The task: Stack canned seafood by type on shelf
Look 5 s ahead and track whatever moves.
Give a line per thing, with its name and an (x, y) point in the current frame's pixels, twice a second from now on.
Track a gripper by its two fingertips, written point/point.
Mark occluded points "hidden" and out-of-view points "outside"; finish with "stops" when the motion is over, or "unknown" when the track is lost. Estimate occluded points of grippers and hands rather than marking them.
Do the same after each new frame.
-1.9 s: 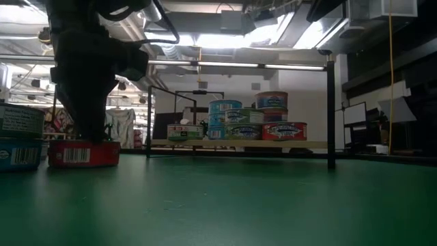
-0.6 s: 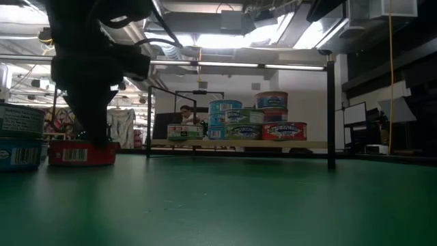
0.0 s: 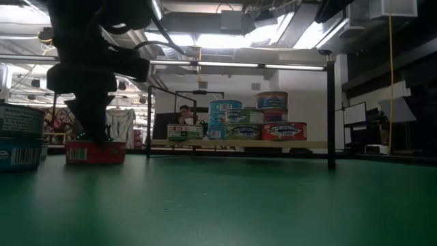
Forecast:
red tuna can: (96, 152) (120, 149) (164, 137) (214, 114) (237, 99) (253, 85) (258, 83) (253, 160) (253, 160) (254, 160) (259, 159)
robot's left gripper: (98, 148)/(98, 149) (112, 144)/(112, 144) (164, 116)/(164, 116) (215, 88)/(215, 87) (239, 70)/(239, 70) (249, 62)/(249, 62) (258, 56)/(258, 56) (271, 61)/(271, 61) (255, 67)/(253, 61) (244, 109)/(230, 112) (236, 151)/(220, 159)
robot's right gripper: (323, 14)/(319, 16) (331, 47)/(327, 48) (327, 71)/(322, 72) (318, 68)/(314, 71) (304, 53)/(300, 56) (293, 34)/(289, 38) outside outside/(295, 3) (309, 7)/(303, 13) stops

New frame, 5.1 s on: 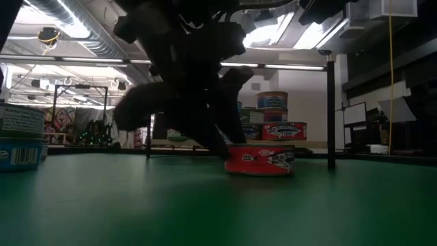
red tuna can: (259, 159) (259, 157) (259, 154) (273, 134) (288, 113) (286, 110) (288, 103) (287, 106) (285, 111) stops
robot's left gripper: (239, 153)/(224, 163) (240, 154)/(239, 154) (243, 143)/(243, 143) (266, 113)/(266, 113) (275, 98)/(275, 98) (278, 94)/(278, 94) (278, 94)/(278, 94) (280, 93)/(280, 93) (280, 100)/(280, 101) (278, 87)/(277, 93) (197, 59)/(197, 58)

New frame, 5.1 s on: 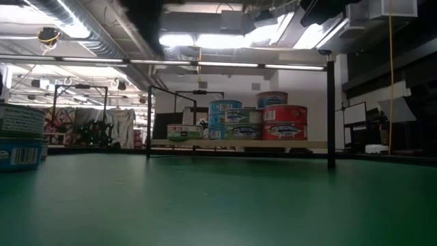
red tuna can: (24, 150) (24, 150) (23, 150) (22, 151) (27, 151) (64, 150) (129, 145) (149, 145) (168, 144) (180, 144) (181, 143)
robot's left gripper: (168, 62)/(168, 60) (68, 106)/(72, 108) (34, 136)/(43, 140) (26, 145)/(34, 149) (29, 147)/(29, 147) (65, 144)/(65, 144) (146, 129)/(146, 129) (189, 125)/(189, 125) (190, 126)/(190, 126) (192, 123)/(192, 123) (194, 121)/(194, 121)
robot's right gripper: (310, 10)/(304, 16) (310, 10)/(304, 16) (310, 10)/(304, 16) (310, 10)/(304, 16) (310, 10)/(304, 16) (310, 10)/(304, 16) (309, 9)/(304, 16) (308, 8)/(303, 14) outside/(285, 9) (246, 50)/(230, 43) (213, 120)/(200, 95)

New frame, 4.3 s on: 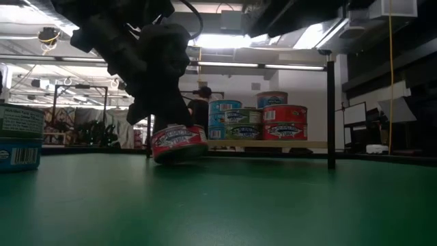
red tuna can: (180, 144) (181, 144) (182, 143) (183, 141) (184, 136) (185, 131) (192, 100) (224, 66) (266, 66) (277, 84) (283, 91)
robot's left gripper: (191, 125)/(191, 125) (194, 121)/(194, 121) (194, 121)/(194, 121) (194, 121)/(194, 121) (194, 121)/(194, 121) (194, 116)/(194, 111) (197, 58)/(195, 50) (188, 29)/(185, 21) stops
robot's right gripper: (267, 22)/(251, 27) (226, 101)/(211, 80) (211, 140)/(200, 114) (205, 141)/(197, 118) (203, 138)/(197, 123) (204, 133)/(200, 120) (212, 107)/(208, 93) (237, 47)/(236, 40) (285, 52)/(282, 47) (290, 79)/(288, 74) (294, 87)/(292, 81)

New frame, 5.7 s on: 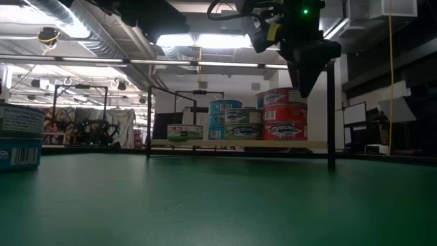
green tuna can: (10, 121) (10, 121) (10, 121) (10, 121) (10, 121) (8, 107) (9, 108) (10, 112) (13, 110) (17, 102) (16, 98)
robot's left gripper: (189, 29)/(185, 21) (186, 22)/(180, 14) outside (8, 39)/outside outside outside outside outside outside outside outside
robot's right gripper: (304, 93)/(298, 84) (298, 79)/(293, 76) (295, 71)/(291, 73) (252, 61)/(251, 68) (177, 7)/(179, 25) (150, 35)/(152, 44) (137, 43)/(139, 49) (95, 42)/(109, 58) (79, 40)/(96, 59) (77, 37)/(96, 60) (55, 46)/(82, 76)

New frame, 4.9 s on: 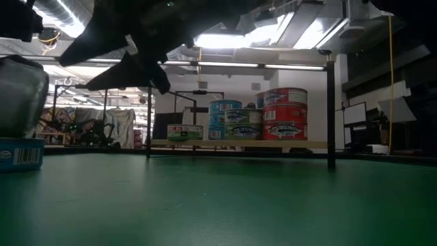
blue tuna can: (10, 154) (10, 154) (2, 154) stops
robot's left gripper: outside outside outside outside outside outside outside outside outside/(13, 66) (0, 83)/(27, 71) outside/(19, 81)
robot's right gripper: (62, 46)/(88, 74) (44, 57)/(74, 86) (44, 57)/(75, 86) (45, 57)/(75, 86) (45, 57)/(75, 85) (49, 64)/(79, 91) (55, 75)/(84, 98) (62, 85)/(90, 105) (68, 92)/(96, 112) (74, 99)/(100, 116) (94, 105)/(116, 119)

